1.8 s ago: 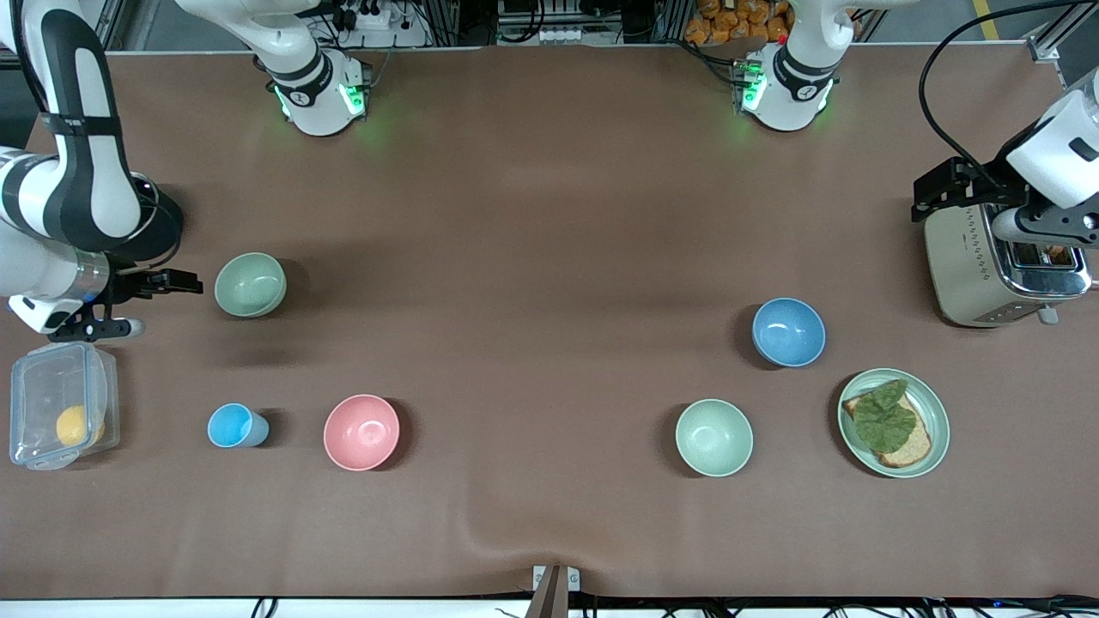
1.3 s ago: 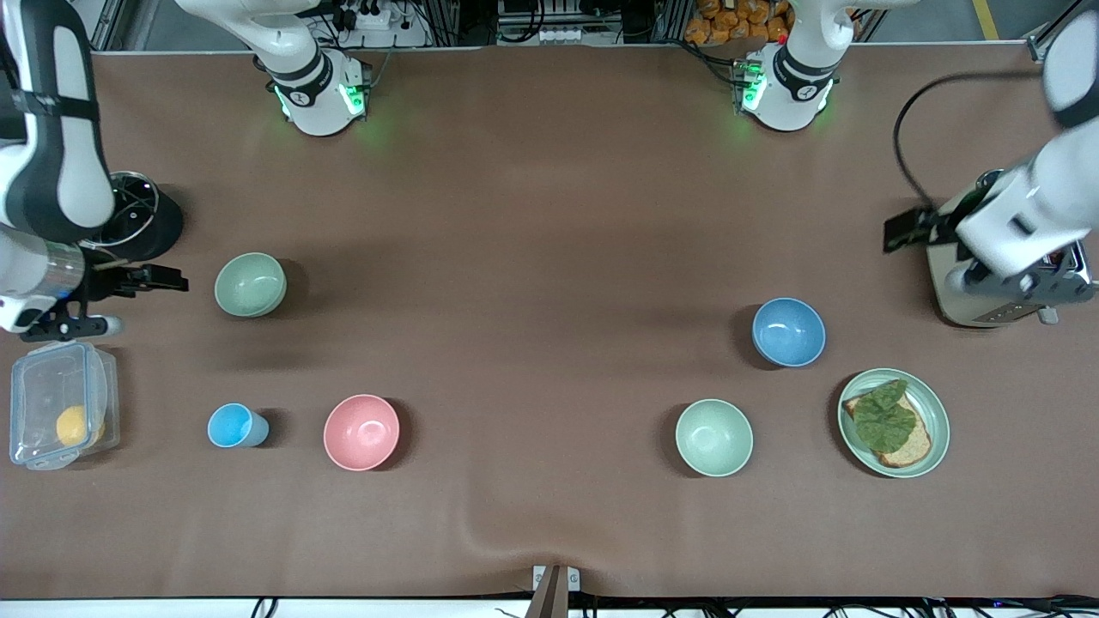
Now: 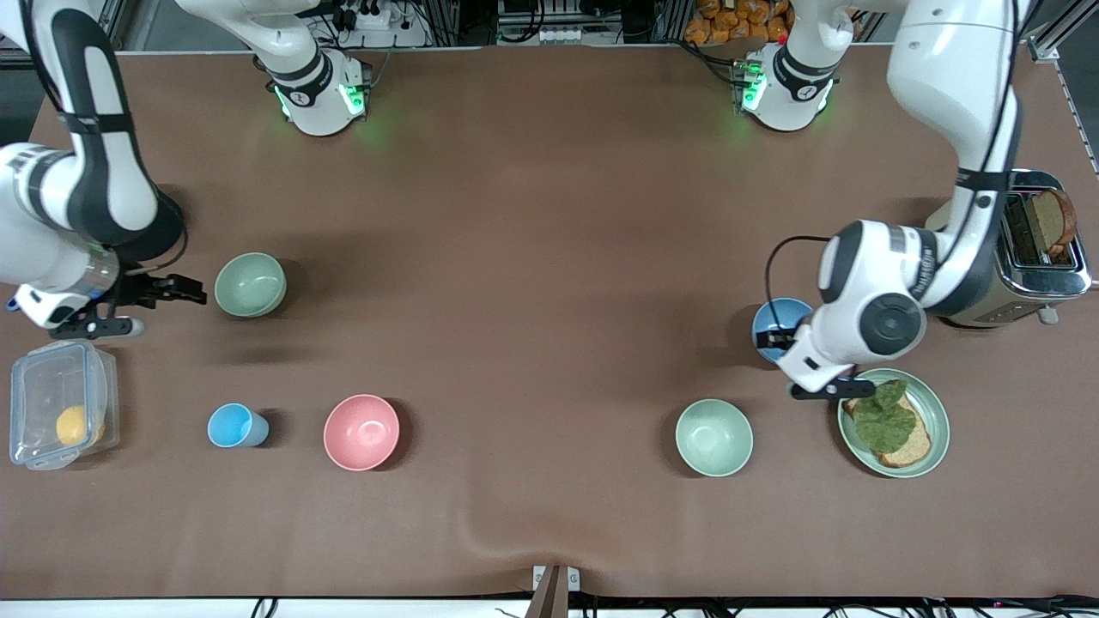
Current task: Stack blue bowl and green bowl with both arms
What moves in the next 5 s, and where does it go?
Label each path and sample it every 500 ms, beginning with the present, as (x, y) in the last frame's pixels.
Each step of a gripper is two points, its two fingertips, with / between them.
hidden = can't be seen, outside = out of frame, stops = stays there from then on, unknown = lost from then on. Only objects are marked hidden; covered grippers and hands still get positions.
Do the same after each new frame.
green bowl: (251, 285) (251, 285) (251, 285) (251, 286) (251, 287) (257, 299) (286, 298) (368, 299) (471, 283) (534, 264) (552, 258)
blue bowl: (788, 331) (788, 331) (790, 333) (799, 346) (809, 359) (848, 370) (853, 374) (843, 375) (839, 377) (810, 379) (761, 370)
robot's left gripper: (770, 343)/(820, 340) (801, 344)/(848, 337) (790, 342)/(834, 334) (797, 342)/(815, 339) (836, 353)/(840, 352) (885, 360)/(888, 359) (873, 362)/(875, 361) (863, 363)/(865, 362) (860, 365)/(862, 363) (836, 370)/(839, 369) (766, 360)/(769, 359)
robot's right gripper: (155, 303)/(202, 300) (170, 296)/(214, 294) (174, 301)/(217, 298) (186, 305)/(221, 304) (205, 305)/(223, 304) (221, 303)/(223, 303) (232, 297)/(234, 297) (342, 291)/(344, 291) (451, 267)/(453, 268) (514, 250)/(516, 251) (526, 242)/(529, 243)

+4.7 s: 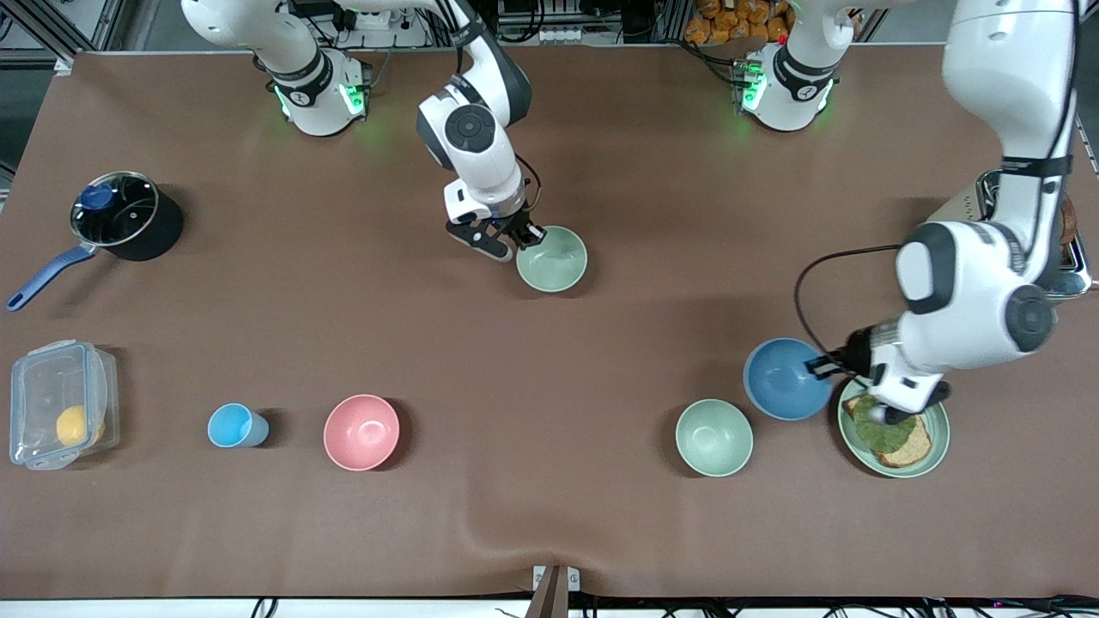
blue bowl: (788, 379) (741, 363) (684, 329) (614, 279) (569, 243) (563, 242) (554, 248) (548, 256) stops
robot's left gripper: (806, 367)/(809, 366) (750, 351)/(753, 350) (711, 321)/(714, 320) (631, 272)/(634, 272) (595, 237)/(598, 237) (588, 239)/(591, 239) (578, 243)/(581, 242) (568, 256)/(595, 249) (662, 291)/(712, 275) (796, 283)/(857, 267) (850, 269)/(916, 262)
robot's right gripper: (523, 245)/(525, 246) (524, 242)/(530, 246) (492, 230)/(521, 256) (485, 243)/(502, 284) (501, 257)/(511, 297) (508, 255)/(517, 296) (508, 255)/(517, 296) (507, 255)/(517, 295) (441, 258)/(462, 296) (341, 251)/(372, 287) (255, 248)/(294, 279)

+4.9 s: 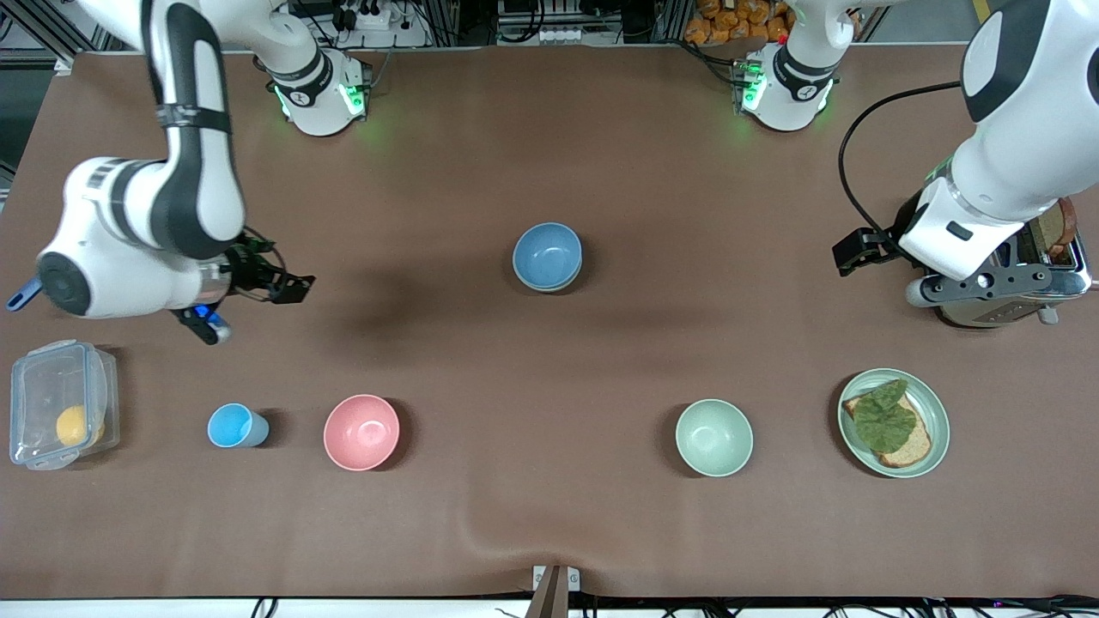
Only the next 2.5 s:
robot's left gripper: (844, 270)/(910, 262) (873, 254)/(942, 253) (884, 225)/(956, 230) (900, 216)/(975, 222) (908, 213)/(984, 218) (909, 212)/(985, 217)
robot's right gripper: (274, 247)/(311, 279) (197, 260)/(242, 286) (134, 232)/(186, 253) (93, 218)/(153, 235) (54, 180)/(118, 195) (28, 165)/(92, 182)

